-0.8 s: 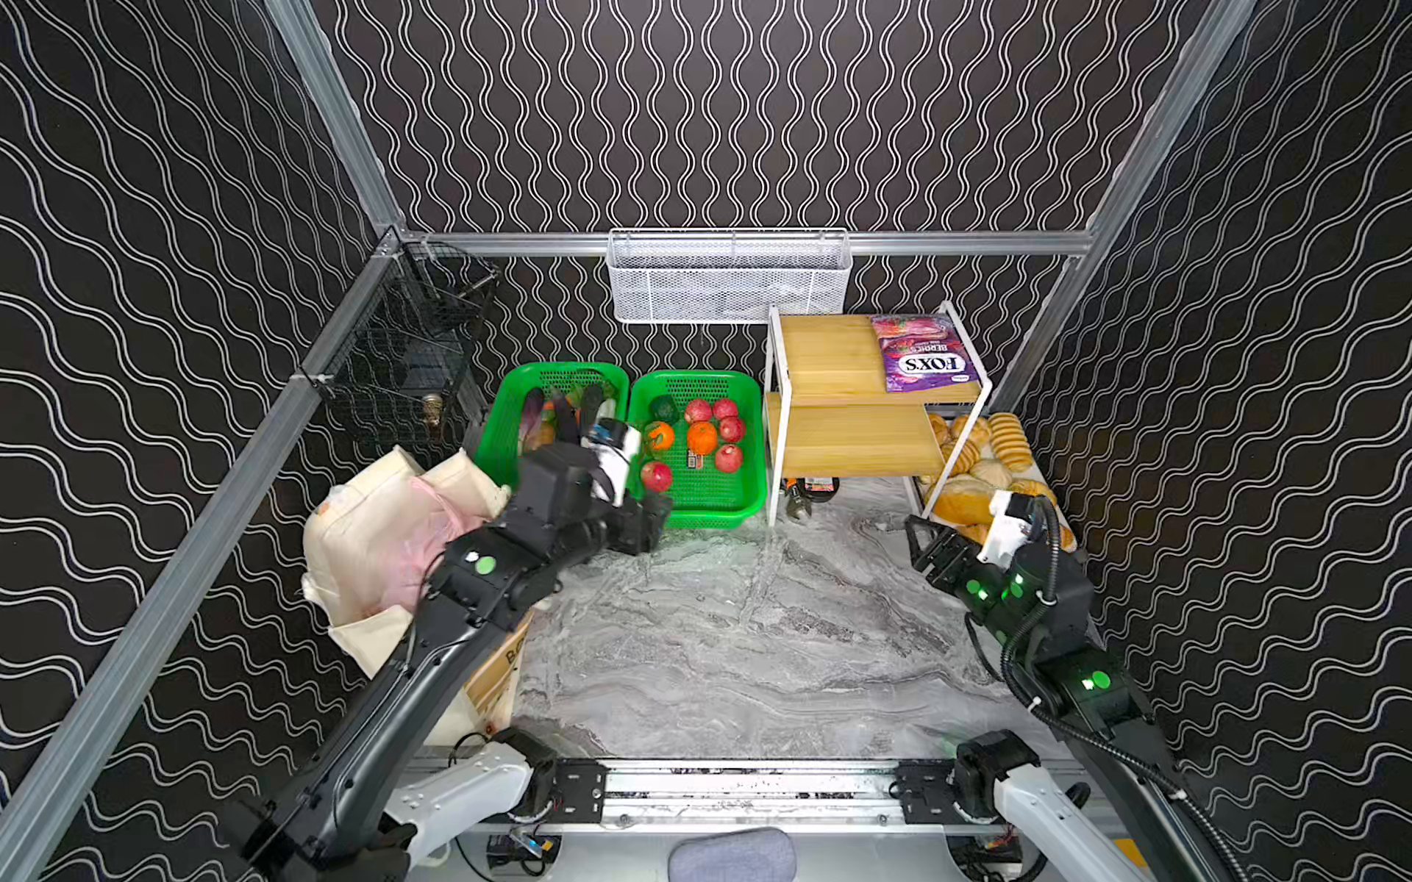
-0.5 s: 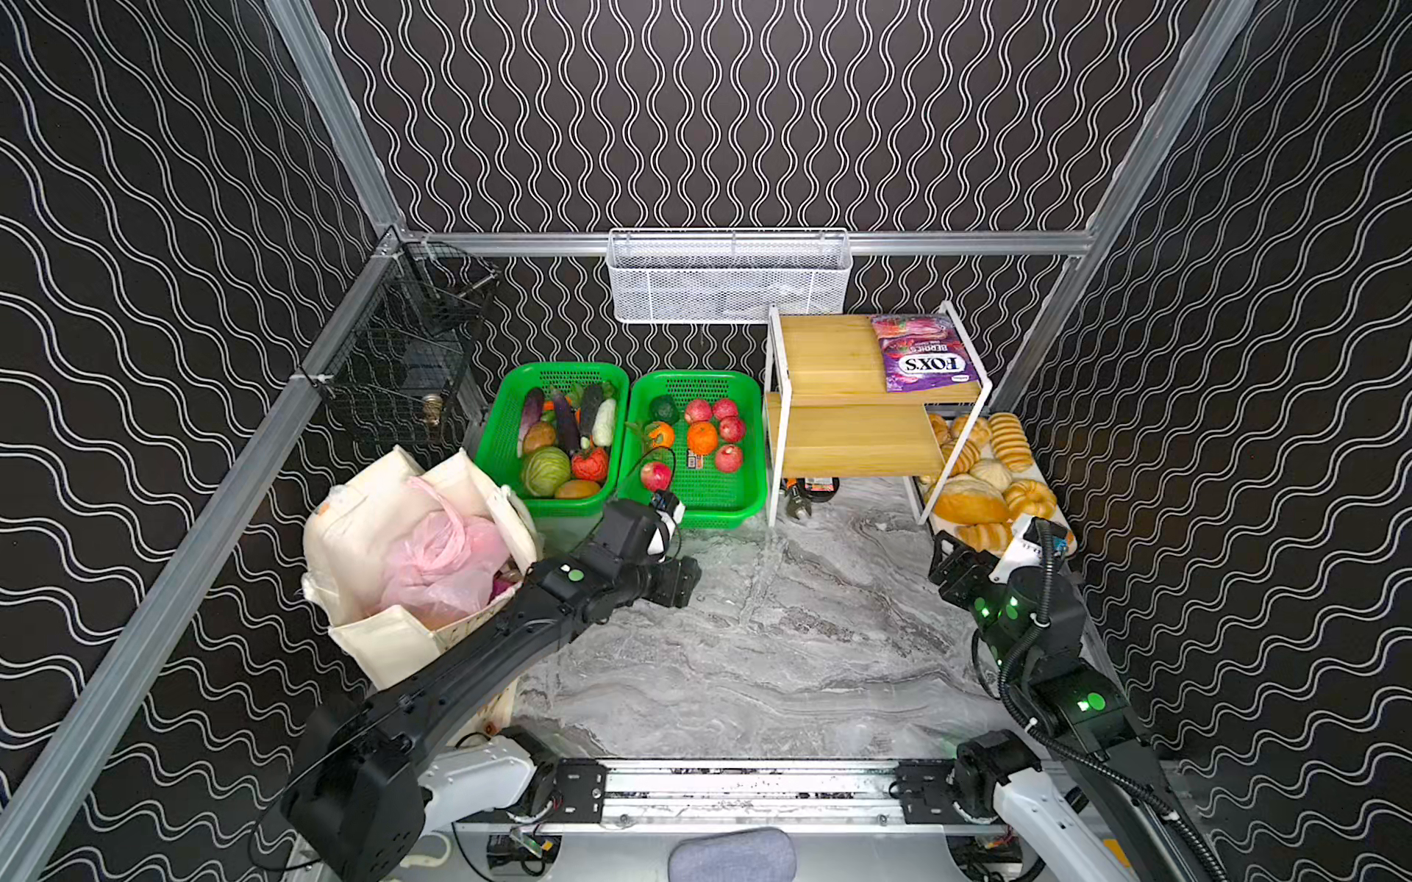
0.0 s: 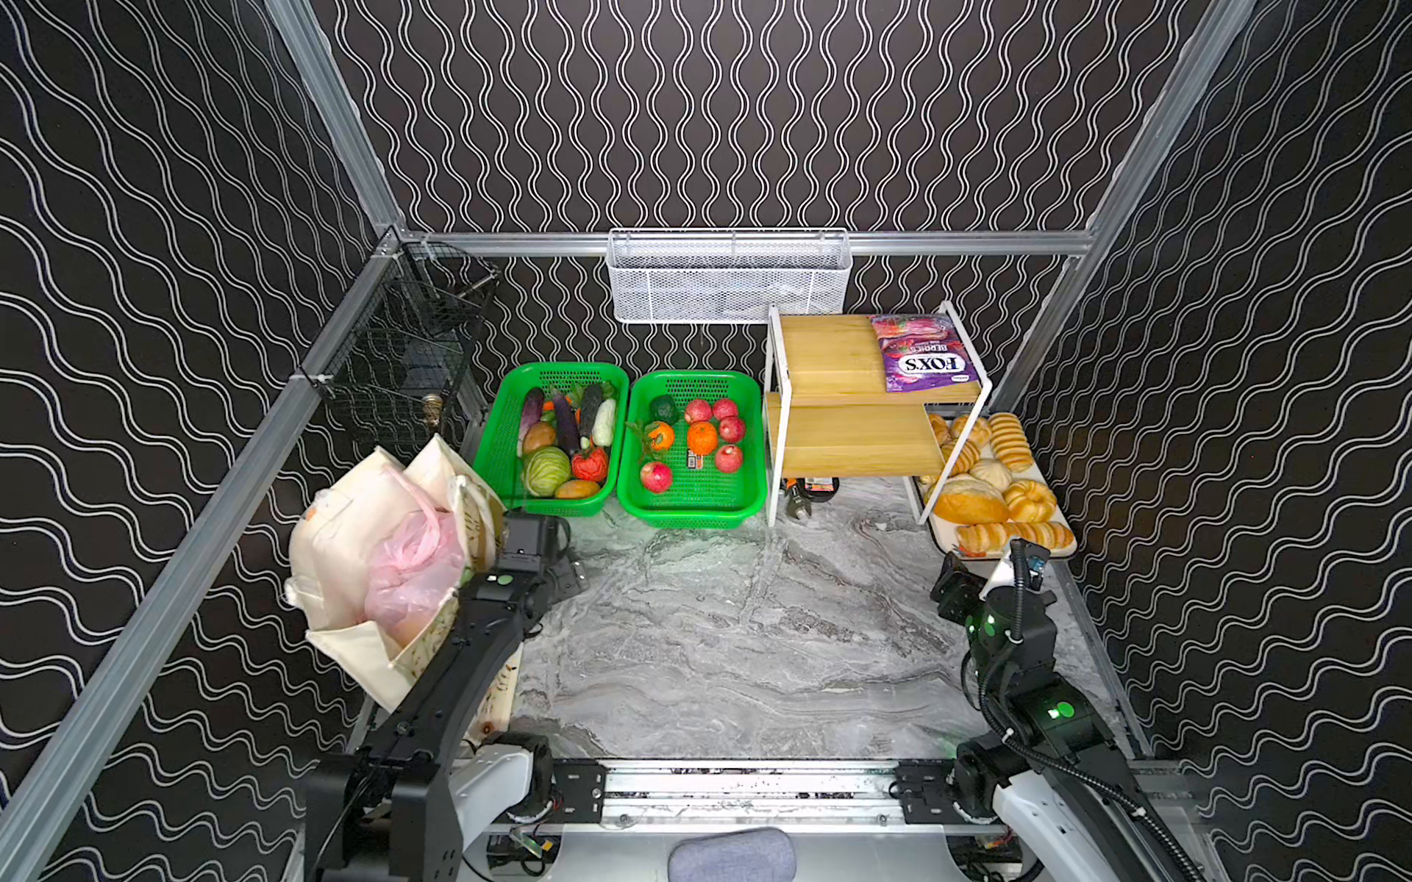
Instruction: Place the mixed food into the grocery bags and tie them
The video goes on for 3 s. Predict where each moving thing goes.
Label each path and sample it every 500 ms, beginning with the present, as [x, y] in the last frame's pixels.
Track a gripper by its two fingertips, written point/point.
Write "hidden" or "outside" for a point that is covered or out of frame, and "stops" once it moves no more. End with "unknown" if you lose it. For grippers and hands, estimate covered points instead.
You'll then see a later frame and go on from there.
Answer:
left gripper: [523, 514]/[536, 514] [546, 511]/[558, 511] [569, 508]/[580, 508] [572, 504]/[583, 504] [562, 498]/[573, 498] stops
right gripper: [1021, 540]/[1035, 545] [1007, 538]/[1020, 542] [992, 537]/[1005, 539] [985, 527]/[998, 529] [983, 513]/[996, 515] stops

